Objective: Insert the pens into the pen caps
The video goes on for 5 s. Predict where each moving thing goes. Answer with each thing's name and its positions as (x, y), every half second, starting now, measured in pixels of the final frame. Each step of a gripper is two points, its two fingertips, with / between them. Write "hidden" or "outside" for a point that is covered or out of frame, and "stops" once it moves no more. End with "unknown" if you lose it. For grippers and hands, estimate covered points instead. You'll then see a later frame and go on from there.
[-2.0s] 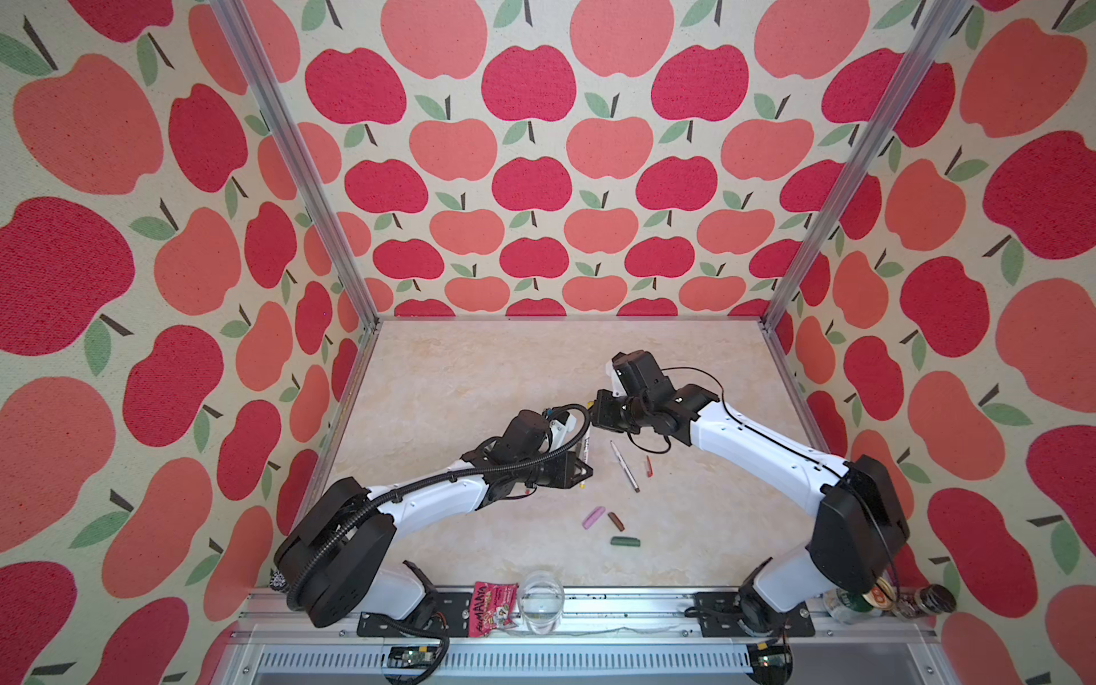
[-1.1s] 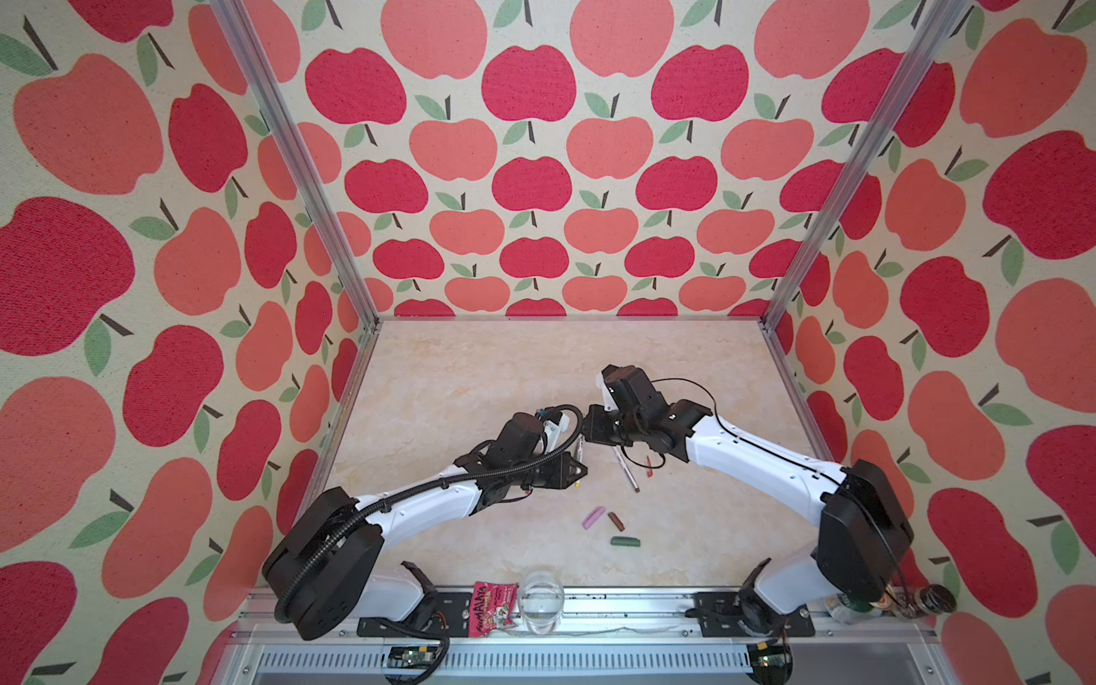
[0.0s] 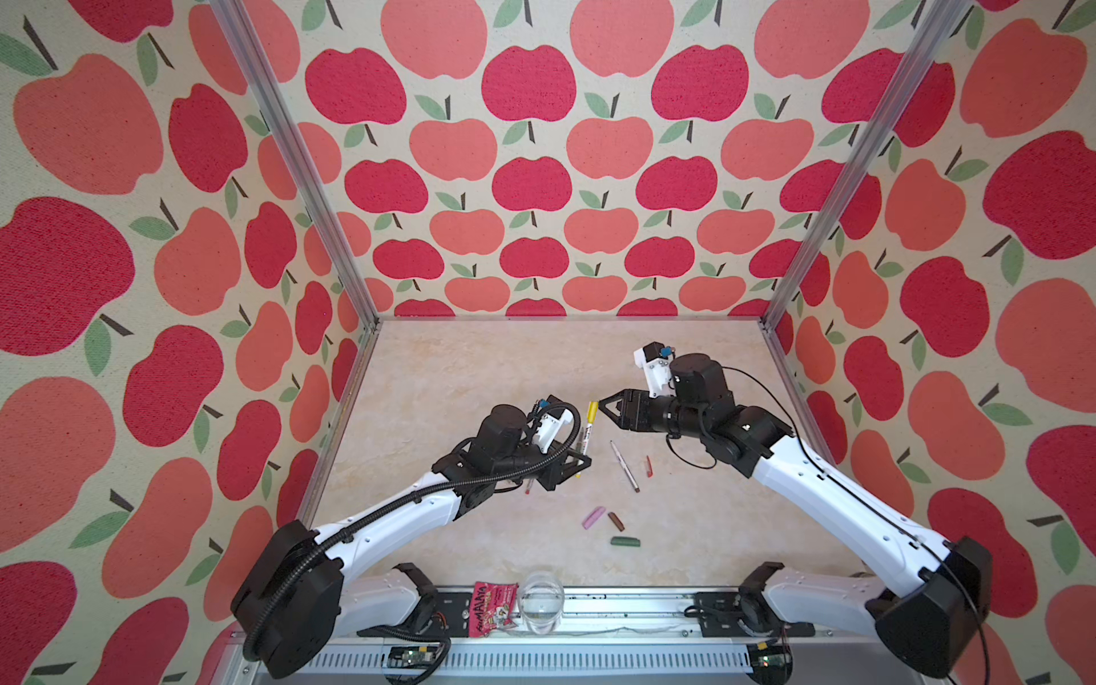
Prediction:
white pen: (587, 438) (588, 438) (594, 438) (596, 439) (596, 439) (592, 429) (584, 421) (589, 417) (612, 406) (626, 405) (631, 403)
yellow pen cap: (592, 413) (594, 413) (600, 413) (602, 414) (601, 413) (596, 403) (587, 394) (592, 389) (614, 378) (630, 376) (635, 375)
robot's left gripper: (587, 460)/(590, 462) (589, 462)/(592, 465) (594, 460)/(597, 463) (596, 460)/(598, 462) (597, 459)/(599, 461) (590, 444)/(593, 447) (585, 439)/(587, 441) (588, 436)/(590, 438) (617, 427)/(620, 430) (633, 423)/(636, 425) (635, 423)/(637, 425)
robot's right gripper: (600, 405)/(617, 406) (595, 410)/(610, 408) (618, 388)/(633, 386) (595, 406)/(603, 403) (596, 407)/(599, 406) (590, 398)/(593, 397) (580, 395)/(583, 393) (584, 390)/(587, 389) (607, 406)/(619, 402) (622, 420)/(633, 416) (623, 413)/(635, 410)

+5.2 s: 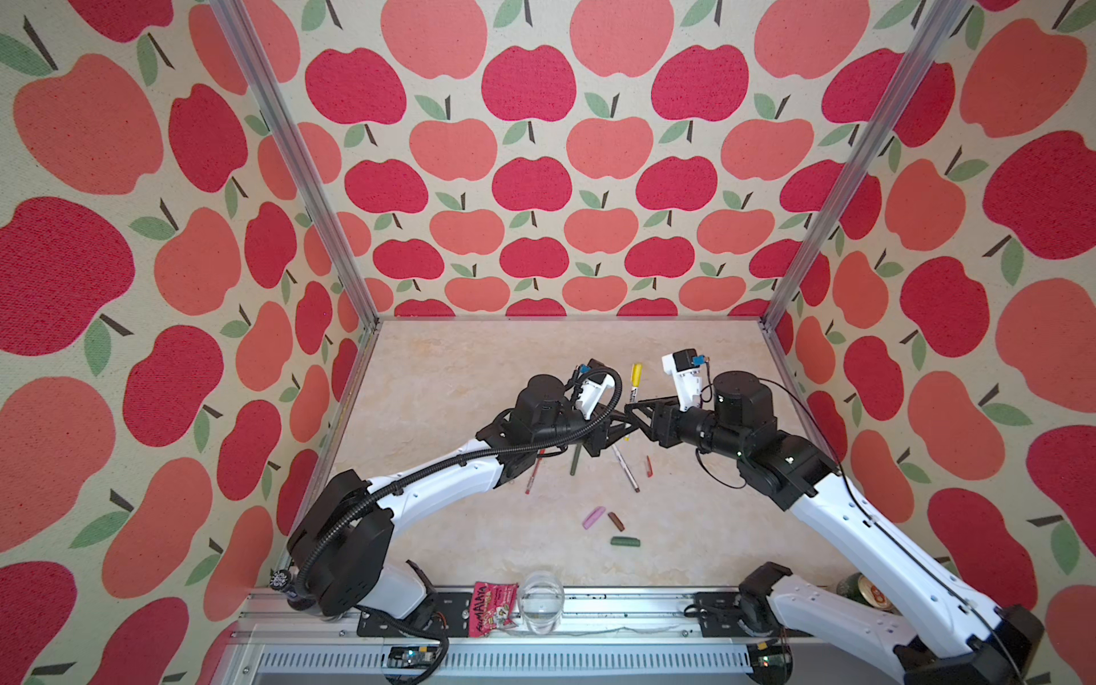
white pen: (632, 402) (632, 399) (650, 399) (676, 421) (685, 445) (683, 452) (685, 451) stops
yellow pen cap: (635, 375) (637, 372) (656, 368) (676, 389) hidden hidden hidden hidden (685, 425) hidden hidden
robot's left gripper: (635, 422)/(638, 424) (635, 420)/(638, 423) (626, 415)/(639, 428) (572, 414)/(592, 429) (554, 417)/(575, 427) (552, 417)/(573, 426) (551, 418)/(572, 427) (534, 414)/(560, 424) (496, 405)/(527, 410) (506, 436)/(532, 435) (506, 441)/(533, 439)
robot's right gripper: (626, 408)/(638, 405) (626, 404)/(629, 403) (641, 393)/(645, 393) (675, 424)/(680, 424) (681, 451)/(686, 450) (678, 451)/(682, 450) (680, 448)/(687, 447) (677, 436)/(694, 434) (678, 404)/(700, 402) (609, 441)/(629, 437) (569, 440)/(588, 437)

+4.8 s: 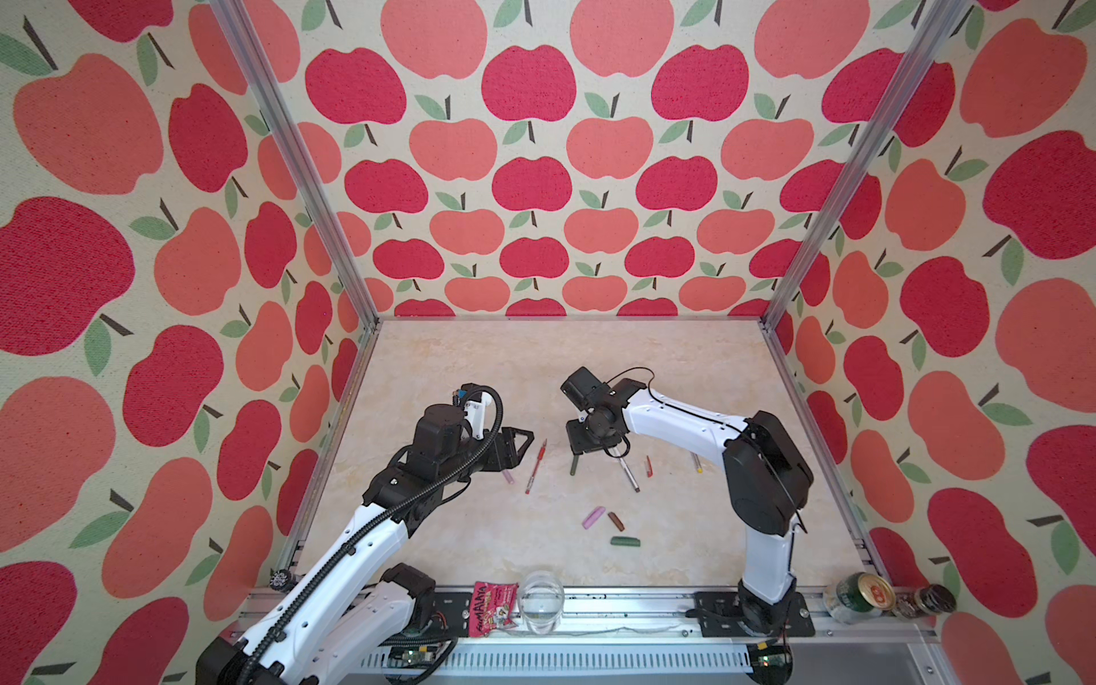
green pen: (577, 452) (577, 452) (582, 452) (581, 437) (570, 418) (563, 421) (560, 420) (550, 421) (533, 448) stops
robot's left gripper: (505, 438)/(532, 436) (505, 442)/(533, 440) (506, 442)/(533, 440) (516, 448)/(540, 448) (542, 434)/(561, 439) (558, 439)/(573, 442) (566, 434)/(569, 435) (557, 437)/(559, 437) (536, 463)/(539, 464) stops
robot's right gripper: (573, 447)/(592, 443) (572, 445)/(588, 442) (576, 443)/(581, 442) (576, 425)/(581, 425) (566, 405)/(570, 405) (558, 409)/(561, 409) (557, 408)/(560, 407) (575, 426)/(589, 424) (611, 541)/(631, 526) (616, 553)/(633, 536) (618, 551)/(627, 541)

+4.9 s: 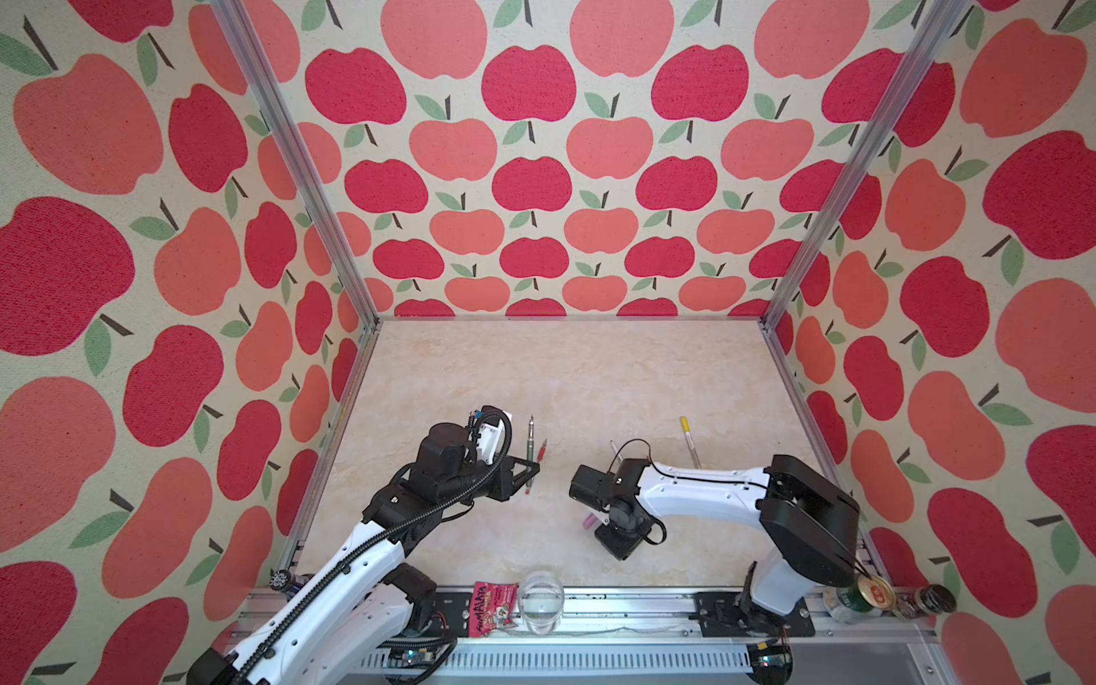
green pen: (529, 454) (529, 454) (538, 448) (562, 447) (574, 446) (577, 444) (579, 443) (579, 443) (579, 442) (579, 442) (571, 437)
green pen cap: hidden hidden (613, 469) (611, 413) (595, 387) (588, 389) (587, 394) (587, 394) (587, 396) (583, 408) (576, 407)
robot's left gripper: (534, 467)/(538, 468) (534, 467)/(537, 468) (541, 464)/(544, 464) (568, 463)/(571, 464) (577, 464)/(580, 465) (580, 459)/(583, 460) (580, 459)/(583, 460) (581, 457)/(584, 458) (581, 457)/(584, 458) (581, 457)/(584, 458) (572, 451)/(575, 452)
robot's right gripper: (618, 552)/(628, 541) (620, 547)/(624, 542) (610, 490)/(615, 488) (612, 409)/(615, 410) (590, 386)/(593, 388) (582, 393)/(585, 395) (584, 397)/(587, 398) (586, 394)/(589, 396) (583, 401)/(586, 402) (579, 413)/(582, 414) (571, 416)/(574, 416)

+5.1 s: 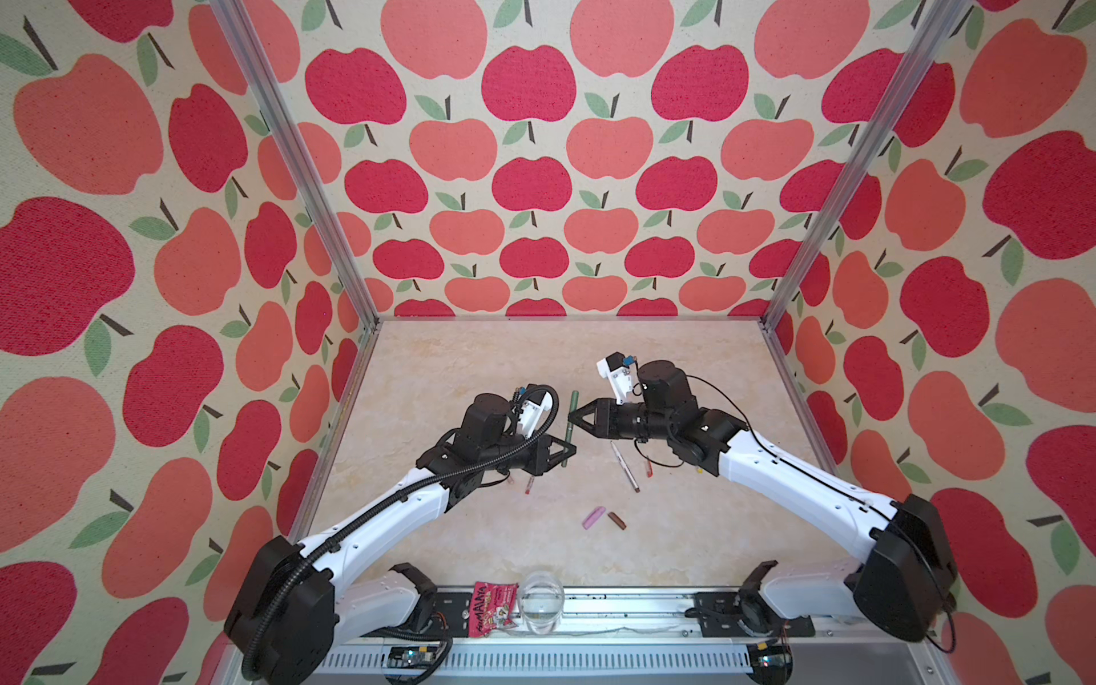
green pen: (569, 435) (564, 434) (560, 433) (558, 433) (556, 431) (551, 425) (548, 423) (552, 419) (564, 402) (576, 400) (618, 401)
green pen cap: (574, 406) (569, 406) (565, 406) (564, 406) (561, 403) (557, 399) (557, 399) (560, 394) (571, 373) (583, 372) (618, 366)
robot's left gripper: (571, 447)/(574, 448) (564, 441)/(567, 442) (561, 444)/(565, 446) (561, 442)/(565, 444) (559, 440)/(563, 442) (551, 434)/(554, 436) (547, 438)/(550, 439) (552, 435)/(555, 437) (565, 413)/(569, 415) (572, 412)/(576, 414) (558, 408)/(579, 422)
robot's right gripper: (569, 418)/(575, 419) (568, 404)/(585, 403) (562, 395)/(578, 394) (561, 400)/(568, 400) (558, 400)/(563, 400) (550, 398)/(555, 398) (548, 403)/(552, 403) (555, 398)/(559, 399) (558, 402)/(569, 402) (566, 401)/(570, 400) (617, 395)/(622, 396)

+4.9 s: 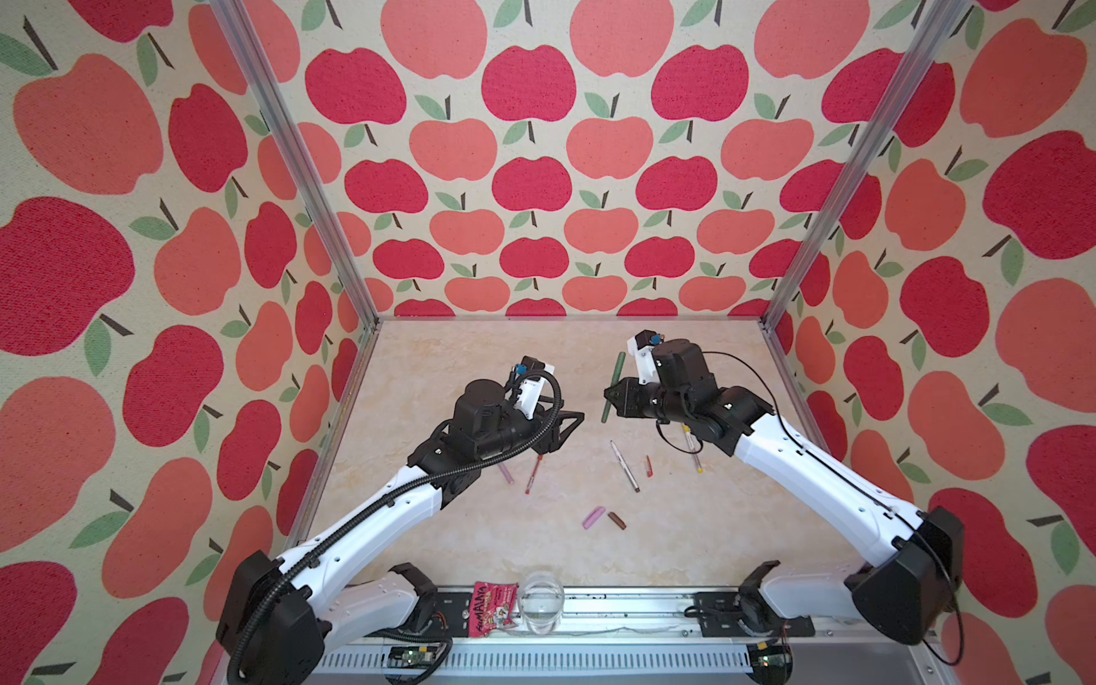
green pen: (610, 394) (675, 449) stops
robot's left gripper: (563, 404)/(583, 417) (544, 420)/(567, 435) (544, 423)/(567, 438) (543, 425)/(566, 440) (543, 425)/(566, 440) (543, 425)/(565, 439) (542, 423)/(565, 438) (516, 409)/(552, 426) (493, 417)/(528, 423) (499, 422)/(532, 427) (501, 420)/(534, 426)
robot's right gripper: (607, 393)/(611, 393) (672, 450)/(677, 450) (677, 460)/(682, 459) (672, 453)/(677, 452) (674, 454)/(678, 453) (672, 454)/(682, 452) (672, 453)/(684, 450) (635, 426)/(651, 422) (610, 465)/(625, 458) stops

